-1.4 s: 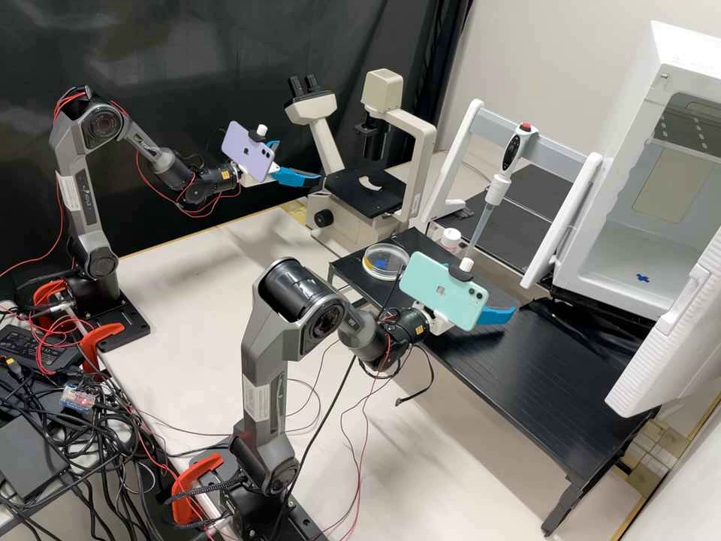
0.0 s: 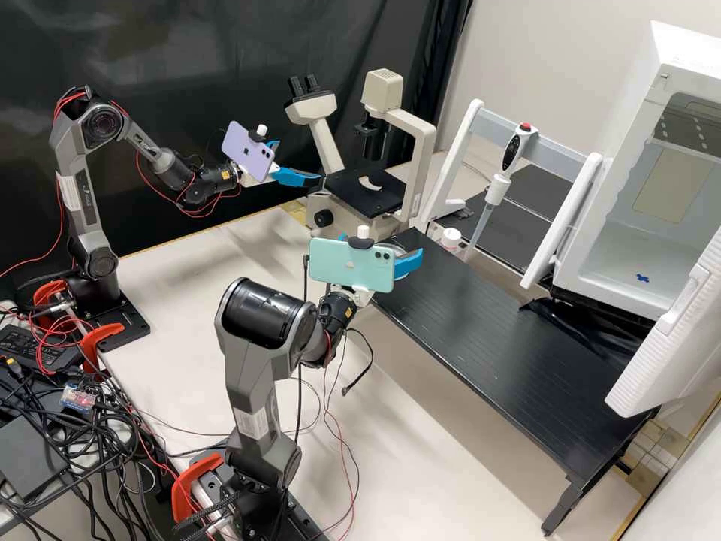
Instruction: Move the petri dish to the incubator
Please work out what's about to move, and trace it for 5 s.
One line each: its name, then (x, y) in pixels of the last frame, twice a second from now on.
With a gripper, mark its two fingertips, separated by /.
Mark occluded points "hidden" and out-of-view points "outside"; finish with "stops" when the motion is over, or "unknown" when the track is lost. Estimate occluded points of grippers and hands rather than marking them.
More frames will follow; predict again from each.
clear round petri dish: (385, 261) (385, 261) (385, 261) (386, 261) (386, 261) (394, 262) (414, 266) (433, 270) (527, 291) (625, 309) (639, 283)
robot's right gripper: (419, 254)/(357, 239) (406, 267)/(369, 255) (403, 269)/(366, 254) (413, 272)/(352, 253) (405, 271)/(367, 258) (406, 272)/(369, 257) (408, 269)/(371, 255) (450, 279)/(413, 260) (559, 315)/(521, 284) (651, 327)/(613, 289) (665, 289)/(627, 256)

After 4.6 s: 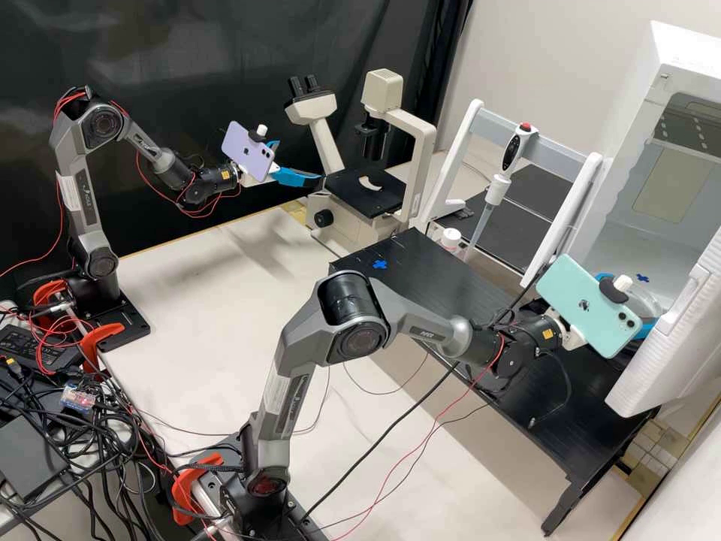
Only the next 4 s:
clear round petri dish: (634, 307) (641, 280) (649, 269) stops
robot's right gripper: (658, 322)/(620, 284) (667, 284)/(630, 252) (687, 288)/(651, 256) (678, 283)/(641, 254) (673, 292)/(638, 263) (688, 307)/(630, 259) (684, 314)/(626, 268) (683, 317)/(623, 268) (656, 329)/(596, 276)

